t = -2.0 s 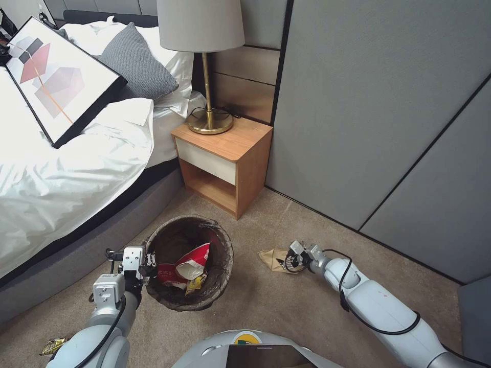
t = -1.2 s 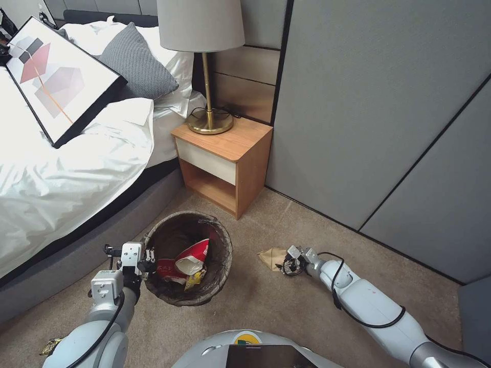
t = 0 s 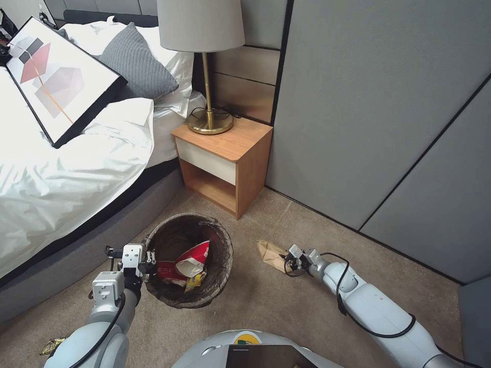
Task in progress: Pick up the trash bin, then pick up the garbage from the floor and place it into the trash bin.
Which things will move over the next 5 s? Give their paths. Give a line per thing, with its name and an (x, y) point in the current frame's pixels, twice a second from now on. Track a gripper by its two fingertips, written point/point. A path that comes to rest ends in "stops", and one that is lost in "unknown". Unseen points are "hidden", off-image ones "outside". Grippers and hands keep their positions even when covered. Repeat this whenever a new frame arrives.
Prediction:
brown paper bag: (275, 256) (278, 250) (281, 220) (263, 194) (228, 197) (204, 218) (206, 244) (208, 257) (208, 259) (208, 261) (202, 259)
robot's right gripper: (284, 252)/(281, 255) (284, 250)/(284, 250) (288, 226)/(288, 226) (276, 195)/(276, 196) (244, 202)/(244, 202) (219, 219)/(218, 219) (217, 236)/(216, 237) (220, 227)/(210, 247) (248, 197)/(226, 226) (316, 180)/(284, 193) (346, 204)/(309, 208)

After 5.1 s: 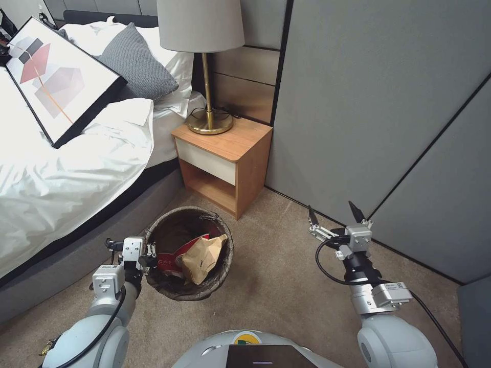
clear plastic bottle with green label: hidden hidden hidden hidden hidden (234, 250) (248, 251) (262, 253) stops
robot's left gripper: (154, 232)/(155, 232) (155, 234)/(156, 234) (155, 236)/(156, 236) (154, 238)/(155, 238) (154, 237)/(155, 237) (153, 237)/(154, 237) (153, 236)/(154, 236) (154, 237)/(154, 237) (155, 234)/(156, 234) (154, 241)/(155, 241) (152, 243)/(153, 243)
robot's right gripper: (349, 204)/(311, 207) (359, 201)/(320, 204) (360, 202)/(320, 204) (355, 202)/(317, 205) (353, 203)/(316, 205) (351, 203)/(314, 205) (350, 203)/(313, 205) (350, 204)/(313, 206) (350, 208)/(314, 209) (329, 207)/(299, 208) (311, 219)/(285, 224)

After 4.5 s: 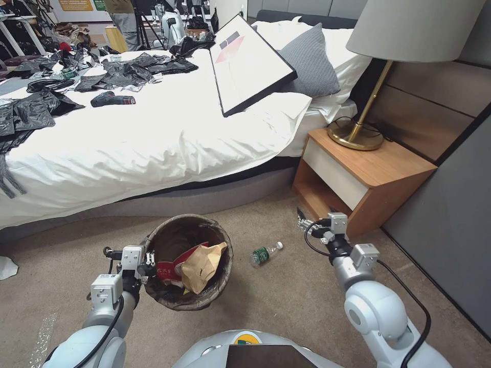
dark round trash bin: (189, 262) (189, 262) (190, 262) (190, 260) (190, 256) (190, 252) stops
brown paper bag: (201, 267) (202, 267) (203, 267) (204, 265) (204, 261) (204, 258) stops
robot's left gripper: (154, 241)/(155, 241) (152, 243)/(153, 243) (154, 242)/(155, 242) (156, 238)/(157, 238) (155, 234)/(156, 234) stops
robot's right gripper: (329, 207)/(299, 208) (311, 219)/(285, 224) (306, 240)/(282, 238) (298, 247)/(274, 242) (281, 255)/(258, 250) (273, 260)/(250, 253) (270, 257)/(248, 249) (272, 249)/(250, 241) (273, 248)/(252, 240) (274, 251)/(253, 242) (277, 254)/(256, 246)

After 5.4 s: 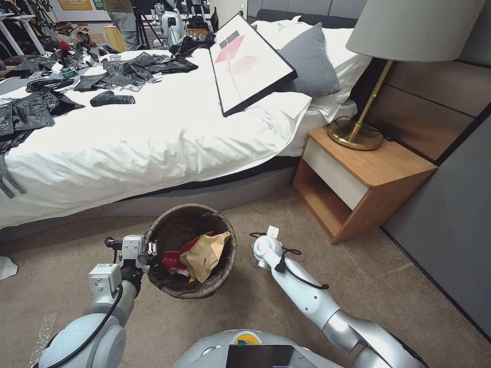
clear plastic bottle with green label: (265, 254) hidden hidden hidden hidden (289, 201) (266, 188) (242, 189) (216, 205) (199, 219) (186, 249)
robot's right gripper: (278, 256)/(257, 247) (279, 258)/(258, 250) (275, 258)/(260, 252) (270, 255)/(264, 253) (276, 242)/(270, 240) (297, 196)/(290, 195) (271, 178)/(263, 180) (240, 189)/(232, 194) (215, 205)/(208, 212) (202, 224)/(196, 232) (201, 227)/(184, 247)

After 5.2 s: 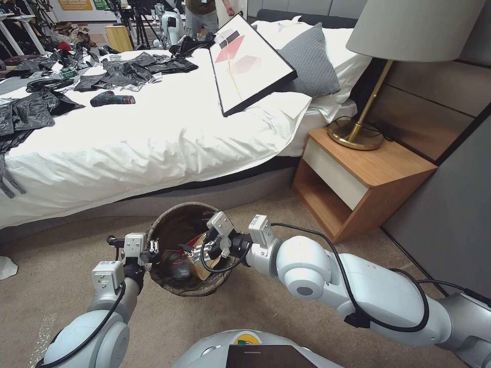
dark round trash bin: (192, 248) (192, 247) (190, 247) (188, 251) (187, 256) stops
clear plastic bottle with green label: (179, 266) (175, 262) (173, 261) (169, 265) (168, 270) stops
robot's left gripper: (158, 229)/(159, 229) (158, 227)/(159, 227) (156, 226)/(157, 226) (153, 231)/(154, 231) (153, 237)/(154, 236) stops
robot's right gripper: (204, 222)/(181, 247) (220, 192)/(192, 214) (274, 165)/(245, 177) (319, 178)/(288, 186) (333, 188)/(300, 193) (340, 187)/(306, 191) (343, 189)/(309, 192) (343, 190)/(309, 194) (342, 190)/(309, 194) (341, 191)/(309, 195) (338, 193)/(306, 197)

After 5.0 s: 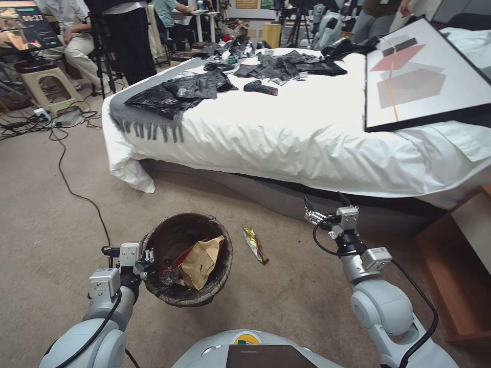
robot's right gripper: (338, 193)/(306, 197) (339, 193)/(306, 197) (338, 196)/(306, 199) (328, 200)/(299, 203) (306, 217)/(283, 221) (293, 226)/(272, 230) (290, 233)/(269, 236) (285, 238)/(265, 240) (291, 238)/(271, 240) (290, 243)/(270, 245) (290, 244)/(272, 246)

